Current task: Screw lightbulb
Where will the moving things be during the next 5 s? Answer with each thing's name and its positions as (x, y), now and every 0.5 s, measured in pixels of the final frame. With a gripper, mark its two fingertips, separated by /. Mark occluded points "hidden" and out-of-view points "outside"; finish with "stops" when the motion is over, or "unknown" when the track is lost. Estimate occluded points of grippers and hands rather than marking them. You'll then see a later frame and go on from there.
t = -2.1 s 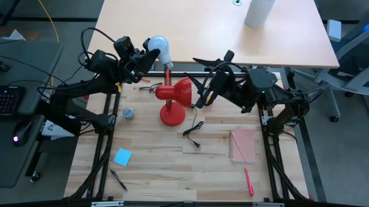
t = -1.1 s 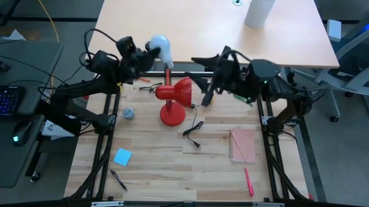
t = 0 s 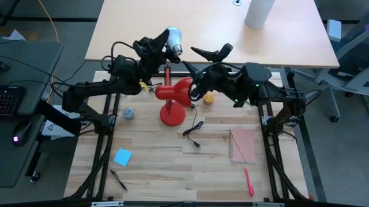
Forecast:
white light bulb: (174, 39) (172, 39) (174, 54) (183, 64) stops
robot's left gripper: (179, 34)/(170, 30) (179, 34)/(169, 30) (184, 52)/(172, 44) (193, 66)/(186, 58) (190, 64)/(184, 55) (189, 67)/(186, 58) (188, 71)/(185, 63) (188, 72)/(185, 63) (188, 71)/(185, 63) (188, 68)/(185, 60) (189, 67)/(186, 60)
robot's right gripper: (184, 61)/(191, 49) (187, 62)/(196, 49) (178, 83)/(187, 59) (187, 87)/(200, 65) (186, 89)/(194, 69) (177, 84)/(182, 67) (173, 78)/(176, 66) (173, 76)/(176, 66) stops

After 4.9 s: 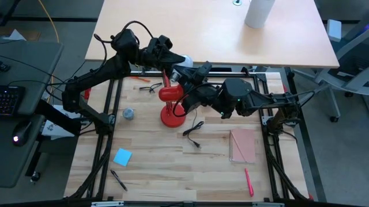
white light bulb: (182, 67) (183, 67) (187, 64) (185, 55) (181, 56) (184, 56) (187, 56) (180, 61) (173, 67) (170, 69) (170, 69)
robot's left gripper: (189, 67)/(185, 59) (190, 67)/(184, 60) (176, 43)/(165, 40) (169, 65)/(157, 77) (167, 54)/(159, 67) (170, 58)/(161, 70) (170, 58)/(162, 70) (176, 60)/(174, 79) (176, 59)/(175, 79) (176, 61)/(175, 82) (177, 62)/(175, 82)
robot's right gripper: (174, 74)/(175, 68) (174, 74)/(175, 68) (179, 68)/(184, 60) (186, 54)/(187, 45) (183, 53)/(184, 44) (182, 54)/(184, 45) (188, 54)/(189, 45) (182, 59)/(184, 50) (173, 66)/(174, 58) (169, 67)/(171, 59) (169, 67)/(170, 59)

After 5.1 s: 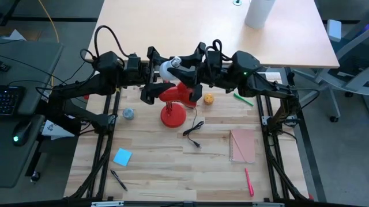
white light bulb: (170, 69) (173, 71) (185, 74) (201, 79) (204, 103) (196, 115) (193, 113) (192, 109) stops
robot's left gripper: (177, 62)/(175, 82) (177, 64)/(175, 83) (175, 68)/(172, 87) (176, 70)/(172, 86) (178, 94)/(169, 110) (184, 103)/(182, 122) (189, 102)/(190, 124) (186, 94)/(189, 111) (193, 96)/(196, 112) (194, 99)/(196, 108) (194, 101)/(195, 107)
robot's right gripper: (169, 67)/(170, 59) (170, 70)/(172, 62) (180, 72)/(181, 65) (193, 79)/(195, 71) (200, 110)/(201, 102) (186, 121)/(186, 113) (184, 116)/(185, 107) (183, 114)/(184, 106) (183, 114)/(184, 105) stops

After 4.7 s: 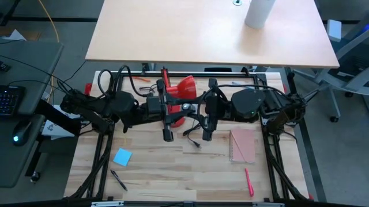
white light bulb: (191, 108) (190, 107) (186, 102) (167, 86) (156, 75) (155, 76) (155, 76) (159, 77) (172, 77) stops
robot's left gripper: (194, 102)/(195, 108) (194, 101)/(195, 107) (189, 94)/(190, 101) (155, 69)/(155, 76) (144, 59)/(143, 67) (145, 61)/(143, 68) (141, 58)/(139, 66) (148, 62)/(146, 70) (159, 58)/(157, 65) (163, 59)/(161, 66) (164, 59)/(162, 66)
robot's right gripper: (182, 111)/(184, 103) (182, 114)/(184, 101) (187, 107)/(191, 92) (184, 105)/(186, 88) (177, 97)/(176, 79) (176, 88)/(176, 72) (175, 95)/(174, 75) (174, 88)/(175, 68) (174, 89)/(174, 69) (173, 88)/(175, 67) (173, 86)/(174, 69)

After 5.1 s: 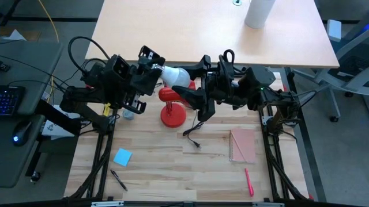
white light bulb: (174, 77) (177, 75) (181, 72) (193, 71) (214, 82) (232, 90) (233, 105) (229, 104) (226, 97) (224, 91) (223, 89)
robot's left gripper: (164, 59)/(162, 66) (166, 61)/(164, 70) (165, 57)/(161, 75) (154, 56)/(154, 74) (154, 67)/(155, 84) (149, 72)/(151, 85) (146, 80)/(147, 89) (154, 81)/(153, 89) (158, 72)/(159, 74) (153, 63)/(156, 64) (155, 81)/(155, 81)
robot's right gripper: (173, 85)/(174, 69) (173, 85)/(174, 69) (175, 84)/(176, 68) (191, 81)/(194, 65) (212, 90)/(216, 76) (229, 97)/(235, 85) (232, 113)/(239, 104) (228, 105)/(230, 97) (226, 101)/(222, 93) (227, 95)/(221, 88) (226, 92)/(221, 85)

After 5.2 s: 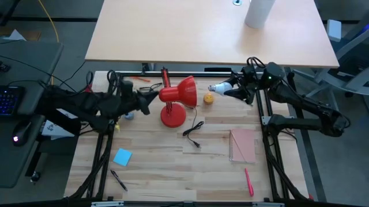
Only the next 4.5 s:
white light bulb: (222, 89) (215, 96) (208, 103) (202, 106) (203, 97) (202, 98) (199, 99) (197, 97) (195, 100) (194, 101)
robot's left gripper: (157, 91)/(157, 91) (143, 83)/(143, 83) (144, 84)/(144, 84) (144, 84)/(144, 84) (144, 84)/(144, 84) (150, 84)/(150, 84) (150, 86)/(150, 86) (141, 91)/(141, 91) (151, 93)/(151, 93) (157, 94)/(157, 94)
robot's right gripper: (223, 92)/(219, 85) (212, 100)/(207, 93) (205, 107)/(200, 100) (204, 115)/(199, 108) (205, 102)/(202, 93) (203, 104)/(201, 95) (198, 106)/(197, 96) (197, 102)/(198, 92) (194, 107)/(194, 98) (194, 107)/(193, 97)

